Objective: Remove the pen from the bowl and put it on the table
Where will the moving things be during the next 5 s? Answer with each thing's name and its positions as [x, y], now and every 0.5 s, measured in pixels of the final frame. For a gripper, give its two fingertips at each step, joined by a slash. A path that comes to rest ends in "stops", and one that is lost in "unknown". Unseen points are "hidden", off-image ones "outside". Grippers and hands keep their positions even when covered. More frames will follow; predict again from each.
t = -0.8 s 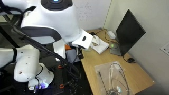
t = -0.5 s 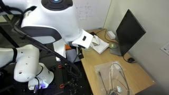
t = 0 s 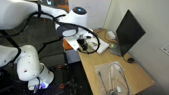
yellow-green highlighter pen: [87, 47] [87, 47] [87, 47] [87, 47] [87, 47] [87, 47] [88, 44] [90, 44] [88, 52] [86, 58] [85, 60]
gripper: [84, 50]/[78, 44] [87, 48]/[81, 45] [89, 48]/[83, 46] [89, 48]/[84, 47] [89, 47]/[85, 46] [88, 47]/[87, 47] [88, 45]/[88, 45] [91, 43]/[90, 42] [90, 54]/[90, 53] [86, 59]/[86, 59] [88, 59]/[88, 56]

